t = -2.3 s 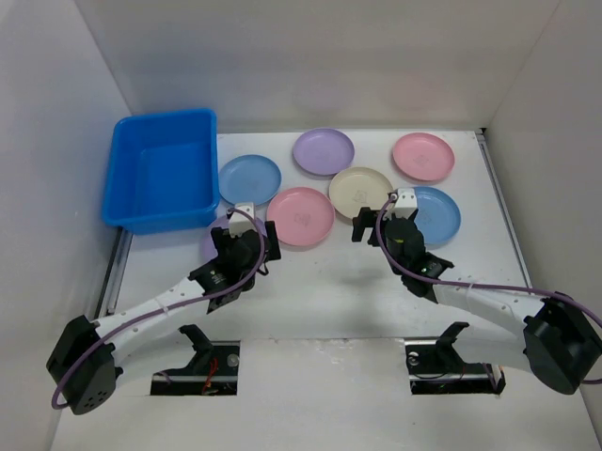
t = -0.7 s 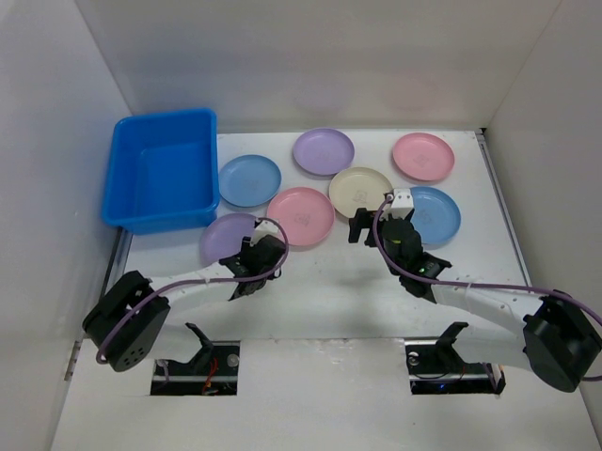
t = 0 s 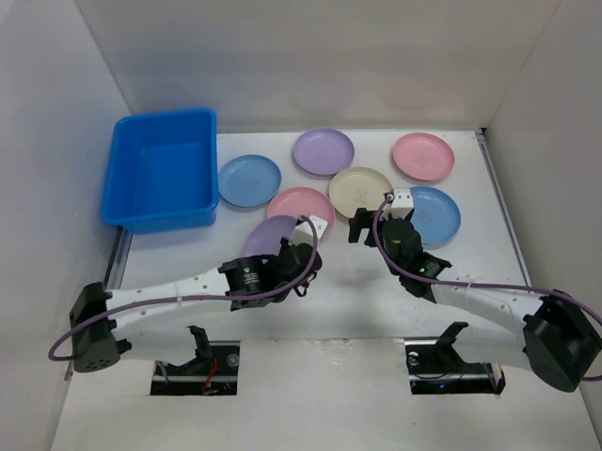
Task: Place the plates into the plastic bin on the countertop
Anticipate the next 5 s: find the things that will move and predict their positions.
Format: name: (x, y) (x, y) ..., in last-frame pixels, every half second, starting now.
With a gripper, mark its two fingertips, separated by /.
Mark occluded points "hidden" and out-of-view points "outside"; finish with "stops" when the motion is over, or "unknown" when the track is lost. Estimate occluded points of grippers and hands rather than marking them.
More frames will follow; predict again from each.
purple plate: (272, 245) (195, 151) (182, 162) (176, 174) (175, 179) stops
pink plate: (300, 216) (300, 216) (300, 216) (300, 216) (300, 216) (300, 216) (307, 216) (315, 222) (217, 171) (171, 159) (173, 168)
robot's left gripper: (303, 259)/(305, 260) (232, 147)/(235, 147) (188, 159)/(191, 159) (187, 155)/(202, 154) (249, 140)/(276, 144) (265, 227)/(288, 226) (271, 227)/(287, 224) (281, 222)/(284, 222) (179, 159)/(182, 157) (138, 179)/(140, 176) (146, 193)/(153, 186)
robot's right gripper: (350, 219)/(381, 217) (349, 220)/(380, 218) (343, 223)/(374, 220) (339, 224)/(370, 221) (343, 218)/(374, 216) (346, 216)/(378, 215) (347, 218)/(379, 216) (348, 217)/(380, 216) (347, 218)/(379, 217) (340, 226)/(372, 222) (338, 227)/(369, 223)

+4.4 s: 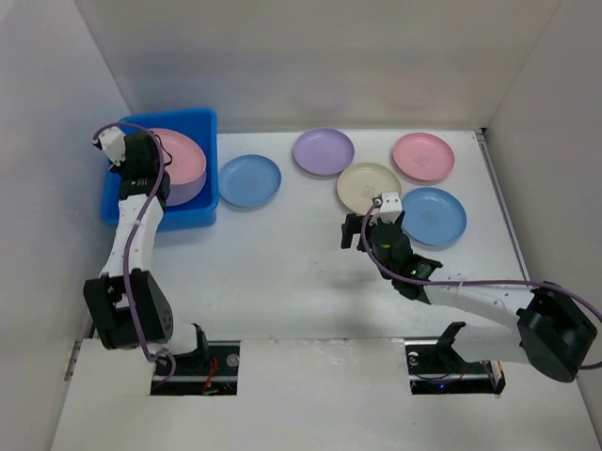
pink plate: (171, 158) (173, 167) (175, 176) stops
blue plate: (249, 180) (249, 180) (249, 180) (249, 180) (249, 180) (250, 181) (261, 174) (237, 148) (167, 139) (170, 163) (176, 171)
robot's left gripper: (137, 173)/(139, 170) (147, 193)/(150, 189) (170, 156)/(194, 143) (255, 168)/(279, 176) (265, 181)/(283, 192) (272, 193)/(280, 198) (298, 193)/(300, 195) (268, 134)/(271, 135) (200, 141)/(203, 141) (199, 151)/(201, 151) (191, 153)/(203, 152)

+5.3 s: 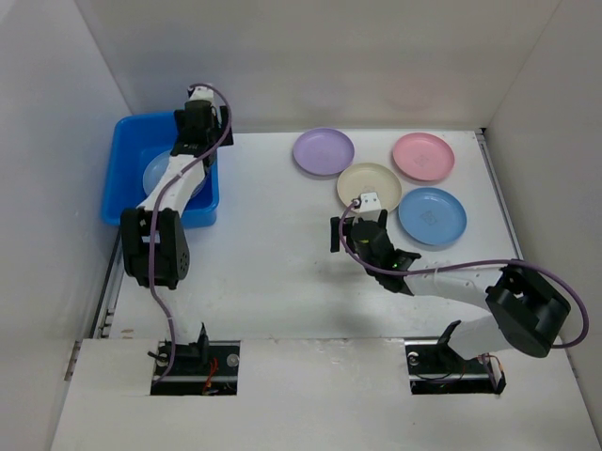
purple plate: (324, 151) (324, 151) (324, 151) (324, 151) (325, 154) (277, 144) (215, 130) (176, 166) (164, 172) (170, 170) (173, 173)
robot's left gripper: (196, 135)/(224, 133) (266, 136)/(292, 132) (279, 152)/(300, 142) (288, 163)/(302, 155) (298, 163)/(302, 161) (286, 173)/(288, 172) (220, 127)/(223, 125) (152, 193)/(154, 191) (144, 199)/(145, 196) (149, 193)/(151, 188) (162, 167)/(184, 141)
robot's right gripper: (332, 230)/(363, 225) (331, 230)/(362, 225) (331, 231)/(362, 226) (331, 231)/(362, 226) (331, 231)/(362, 226) (330, 232)/(361, 226) (325, 232)/(356, 226) (319, 235)/(350, 227) stops

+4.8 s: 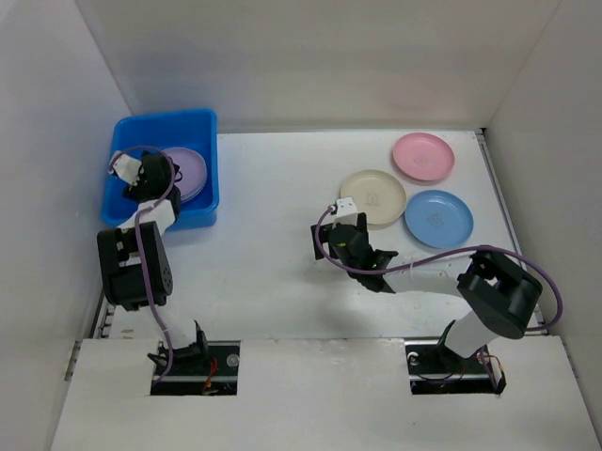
cream plate: (373, 197) (373, 197) (373, 197) (373, 197) (373, 198) (360, 198) (291, 169) (214, 165) (169, 167) (172, 170) (172, 171)
robot's left gripper: (150, 189)/(163, 166) (236, 172)/(270, 161) (270, 221)/(303, 221) (312, 202)/(339, 201) (332, 200)/(352, 201) (340, 201)/(343, 201) (263, 182)/(265, 182) (136, 176)/(137, 174) (143, 192)/(145, 190) (140, 184)/(149, 169) (221, 143)/(251, 129)
robot's right gripper: (317, 238)/(347, 230) (350, 210)/(383, 211) (385, 208)/(414, 217) (389, 211)/(418, 221) (388, 212)/(418, 222) (387, 213)/(417, 222) (379, 217)/(409, 225) (372, 220)/(402, 226) (366, 222)/(396, 226) (362, 218)/(392, 221) (380, 197)/(410, 205)

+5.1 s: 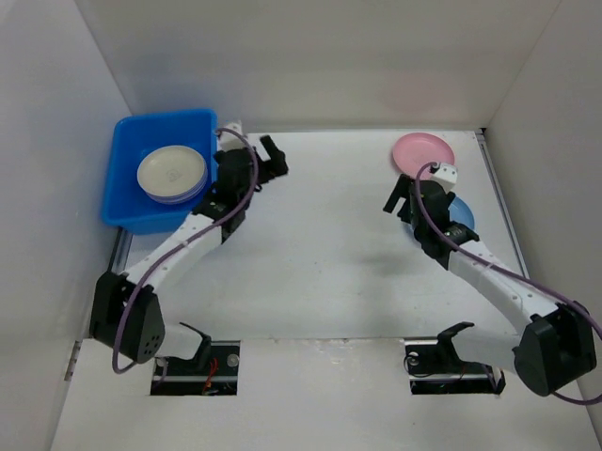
blue plate: (440, 219) (440, 219) (431, 215) (422, 211) (365, 220) (342, 219) (329, 224) (328, 225) (329, 229) (298, 207) (192, 135)
robot's left gripper: (250, 162)/(282, 153) (286, 233)/(318, 236) (270, 229)/(302, 227) (267, 229)/(297, 225) (285, 227)/(310, 224) (292, 234)/(313, 231) (296, 231)/(305, 230) (297, 230)/(300, 230) (297, 230)/(299, 230) (283, 221)/(285, 220) (170, 160)/(171, 157)
robot's right gripper: (392, 196)/(422, 207) (443, 212)/(463, 232) (442, 232)/(453, 249) (443, 235)/(443, 235) (395, 234)/(395, 235) (373, 230)/(374, 230) (361, 233)/(361, 233) (360, 234)/(360, 234) (348, 229)/(364, 235) (370, 196)/(396, 207) (430, 180)/(451, 201)

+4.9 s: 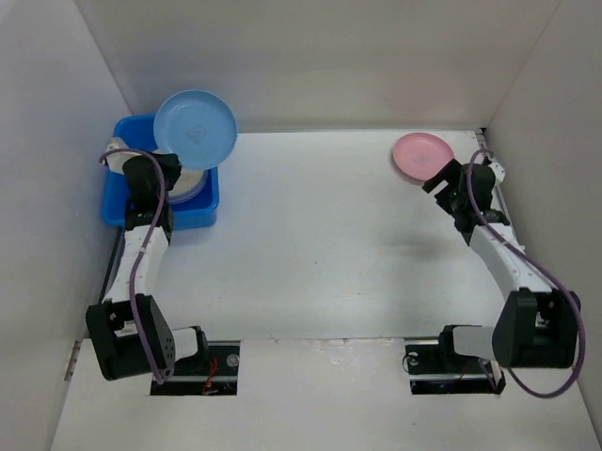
blue plate: (195, 130) (176, 161) (173, 167) stops
pink plate: (423, 156) (423, 156) (423, 156) (423, 156) (418, 155) (397, 168) (341, 198) (320, 205) (312, 207) (307, 209) (298, 210)
robot's left gripper: (173, 157)/(175, 155) (159, 187)/(160, 185) (156, 193)/(170, 165) (173, 175)/(196, 150) (185, 186)/(212, 164) (213, 186)/(244, 170) (260, 209)/(290, 205) (267, 223)/(295, 222) (276, 222)/(284, 222) (272, 217)/(275, 216) (262, 214)/(264, 214)
robot's right gripper: (428, 182)/(450, 202) (437, 168)/(454, 189) (437, 170)/(452, 191) (434, 168)/(446, 185) (435, 176)/(437, 179) (419, 186)/(419, 186) (371, 207)/(371, 208) (351, 211)/(352, 211) (345, 211)/(345, 211) (334, 217)/(344, 219) (341, 212)/(367, 216)

